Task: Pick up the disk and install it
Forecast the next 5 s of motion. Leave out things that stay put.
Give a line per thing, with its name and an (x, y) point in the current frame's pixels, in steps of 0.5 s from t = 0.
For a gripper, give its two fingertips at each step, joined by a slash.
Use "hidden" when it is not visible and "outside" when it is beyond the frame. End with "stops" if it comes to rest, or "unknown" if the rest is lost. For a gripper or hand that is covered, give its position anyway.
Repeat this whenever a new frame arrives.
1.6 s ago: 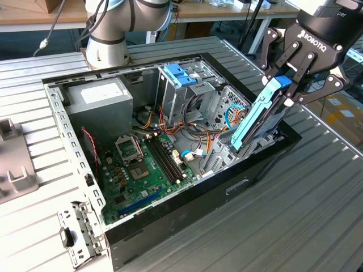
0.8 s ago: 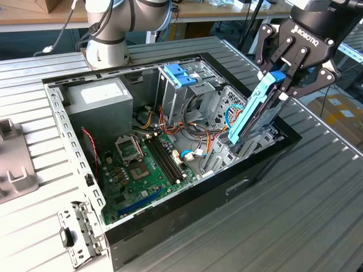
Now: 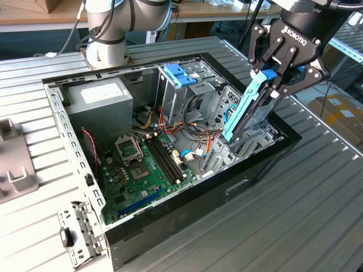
hard disk in blue caddy: (263, 103) (262, 103) (261, 104) (260, 105) (260, 106) (259, 107) (258, 108) (258, 109) (257, 110) stops
gripper: (254, 92)/(265, 102) (253, 93)/(263, 103) (252, 94)/(263, 104) (252, 95)/(262, 106) (251, 97)/(261, 107) (250, 98)/(260, 109) (249, 100)/(258, 111) (248, 102)/(257, 112) (247, 103)/(257, 114) (246, 105)/(256, 115) (245, 107)/(255, 117)

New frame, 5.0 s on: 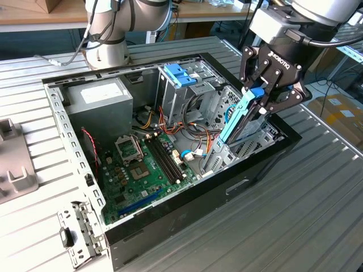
hard disk in blue caddy: (255, 112) (249, 121) (244, 129) (238, 138) (232, 146) stops
gripper: (245, 107)/(255, 117) (245, 107)/(254, 118) (245, 108)/(254, 118) (244, 106)/(255, 119) (244, 107)/(254, 118) (248, 112)/(251, 115) (252, 113)/(252, 113) (257, 111)/(257, 111) (262, 109)/(263, 109) (267, 107)/(267, 108) (268, 107)/(268, 107)

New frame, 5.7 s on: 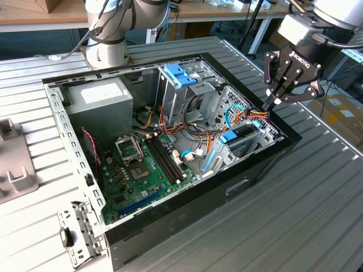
gripper: (269, 107)/(269, 107) (269, 107)/(269, 107) (269, 107)/(270, 107) (273, 105)/(273, 106) (276, 105)/(276, 105) (278, 105)/(278, 105) (278, 105)/(279, 105) stops

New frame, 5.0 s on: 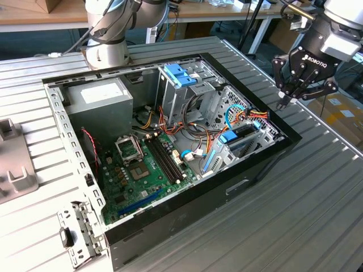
gripper: (281, 106)/(281, 106) (281, 106)/(281, 106) (281, 106)/(282, 106) (272, 100)/(283, 104) (273, 99)/(284, 103) (273, 100)/(284, 104) (272, 103)/(284, 107) (270, 105)/(281, 109) (269, 108)/(280, 112) (267, 110)/(278, 114) (266, 111)/(277, 115)

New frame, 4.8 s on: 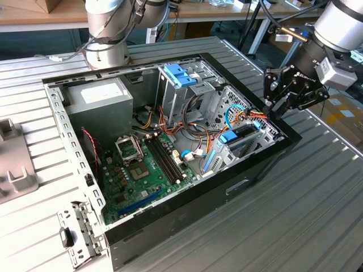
multicolored power cable: (247, 116) (247, 116) (247, 116) (247, 116) (247, 116) (247, 116) (245, 117) (242, 118) (238, 119) (234, 121) (231, 122)
gripper: (267, 111)/(278, 114) (265, 112)/(276, 116) (265, 113)/(276, 116) (269, 114)/(273, 115) (269, 114)/(272, 115) (268, 114)/(272, 115) (266, 113)/(269, 114) (261, 115)/(264, 116) (257, 117)/(260, 118) (253, 119)/(256, 120) (251, 121)/(254, 122)

